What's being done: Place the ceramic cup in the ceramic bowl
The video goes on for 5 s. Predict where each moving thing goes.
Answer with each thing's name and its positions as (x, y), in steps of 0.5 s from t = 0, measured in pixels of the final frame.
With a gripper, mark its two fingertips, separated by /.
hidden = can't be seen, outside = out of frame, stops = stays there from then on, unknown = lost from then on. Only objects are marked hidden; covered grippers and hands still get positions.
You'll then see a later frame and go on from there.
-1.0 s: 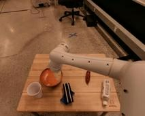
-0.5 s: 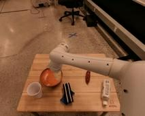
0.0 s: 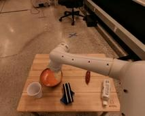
white cup: (35, 90) (35, 90) (35, 90) (35, 90) (35, 90) (35, 90) (35, 90) (35, 87) (36, 79) (42, 70) (48, 69)
robot's right gripper: (57, 80)/(46, 68) (57, 80)/(46, 68) (57, 80)/(46, 68) (53, 85)/(39, 74) (49, 91)/(33, 83) (47, 95)/(30, 89) (44, 94)/(36, 91) (38, 90)/(37, 90) (40, 80)/(39, 79) (47, 71)/(46, 69) (54, 75)/(46, 67)

